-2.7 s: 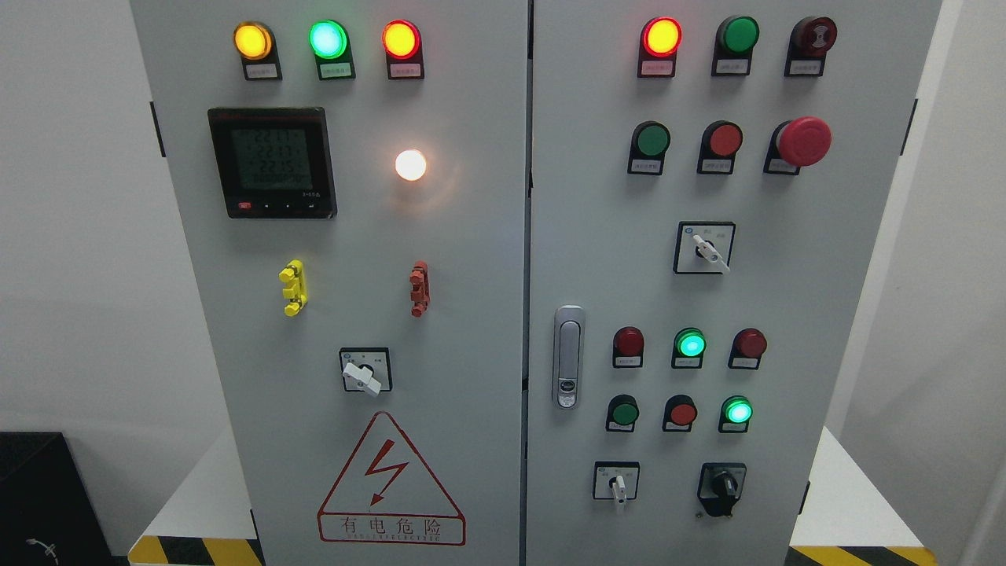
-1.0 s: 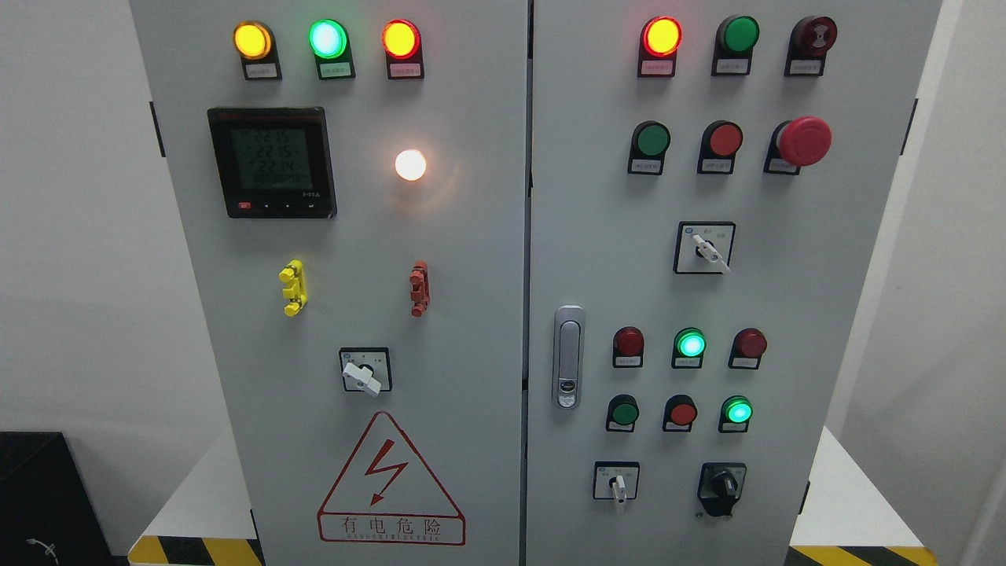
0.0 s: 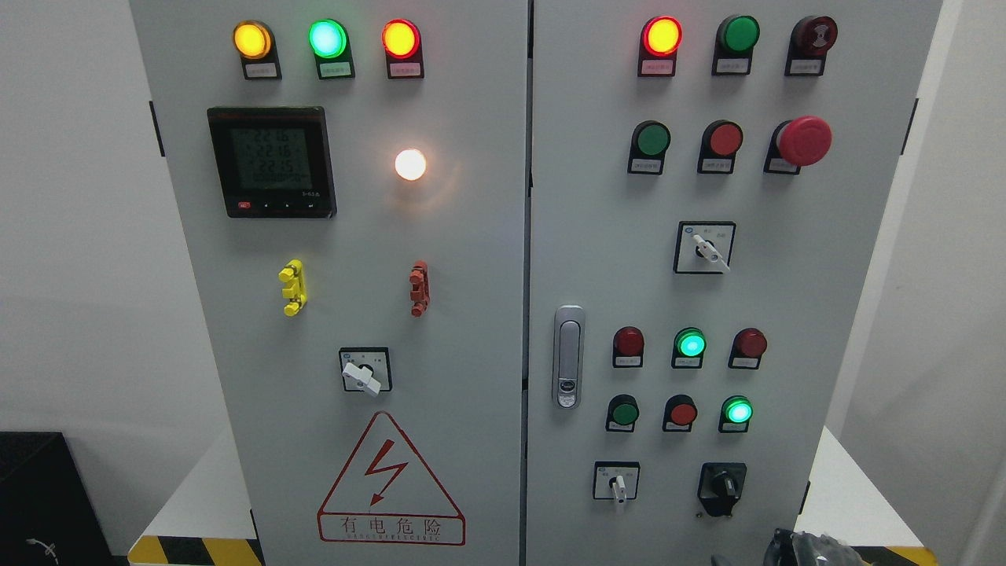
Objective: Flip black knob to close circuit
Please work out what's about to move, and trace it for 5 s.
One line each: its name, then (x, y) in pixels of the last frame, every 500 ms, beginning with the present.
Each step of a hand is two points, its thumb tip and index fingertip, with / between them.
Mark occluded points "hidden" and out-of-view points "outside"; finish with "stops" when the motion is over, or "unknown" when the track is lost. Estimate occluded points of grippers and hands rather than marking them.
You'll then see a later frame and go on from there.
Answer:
grey robot hand: (714, 558)/(767, 564) (709, 536)/(763, 556) (703, 518)/(758, 547) (701, 511)/(758, 539) (703, 508)/(758, 534) (705, 506)/(759, 531) (706, 506)/(761, 530) (708, 506)/(763, 530) (709, 506)/(765, 530) (711, 506)/(770, 530) (714, 505)/(775, 530)

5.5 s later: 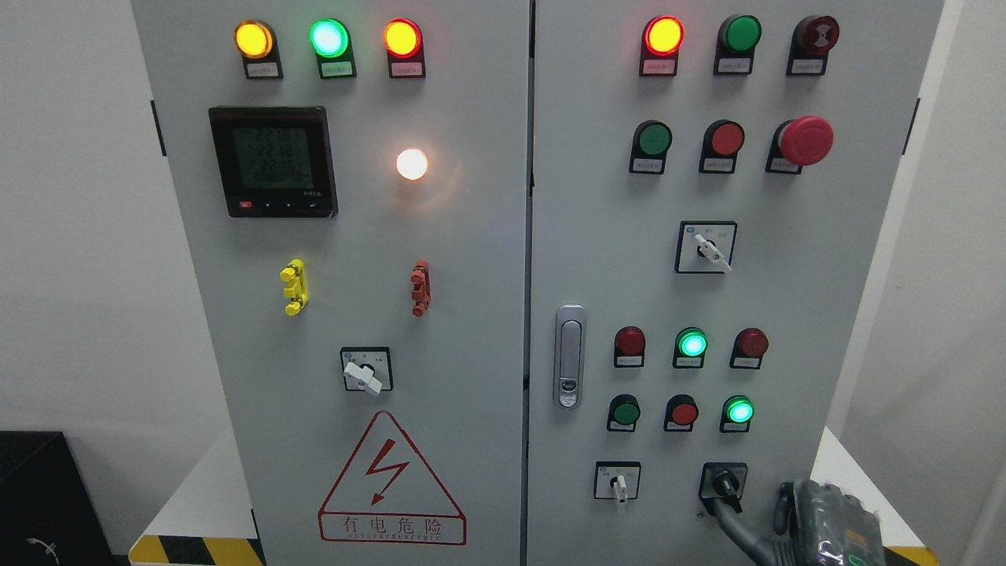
grey robot hand: (717, 505)/(780, 530) (725, 507)/(784, 527) (732, 509)/(787, 525) (733, 509)/(787, 526) (730, 508)/(784, 526) (720, 505)/(775, 523) (710, 507)/(766, 528) (701, 514)/(757, 537) (706, 527)/(758, 549) (724, 540)/(775, 558) (743, 546)/(793, 564)

